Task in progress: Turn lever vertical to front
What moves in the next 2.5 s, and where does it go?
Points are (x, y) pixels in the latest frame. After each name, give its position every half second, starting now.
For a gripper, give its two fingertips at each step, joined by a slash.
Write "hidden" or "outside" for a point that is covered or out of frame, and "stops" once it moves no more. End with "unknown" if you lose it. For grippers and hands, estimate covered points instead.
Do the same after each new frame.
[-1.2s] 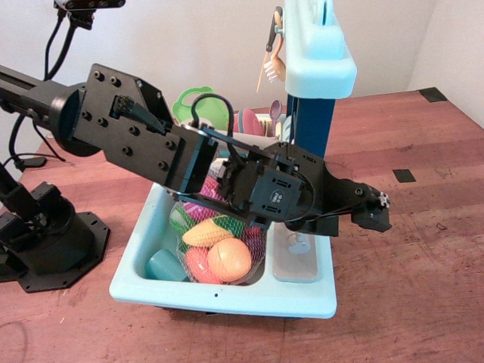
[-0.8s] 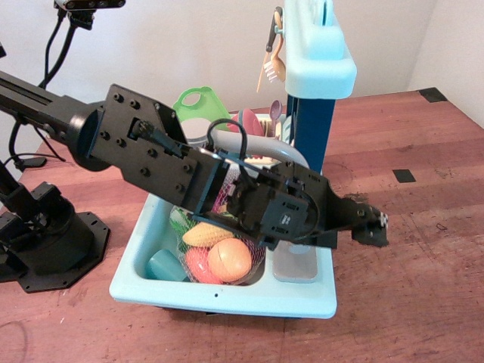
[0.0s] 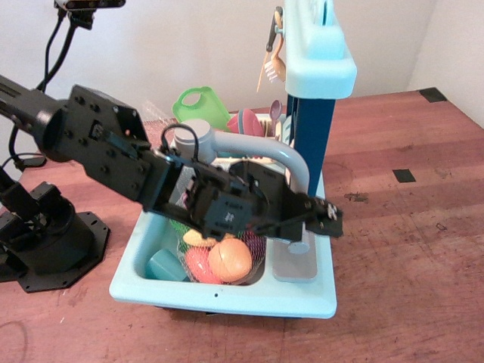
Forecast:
black robot gripper: (340, 231)/(341, 219) (323, 226)/(324, 214) (284, 226)/(286, 214) (243, 223)/(245, 211) (233, 220)/(235, 208) (231, 219)/(234, 207)

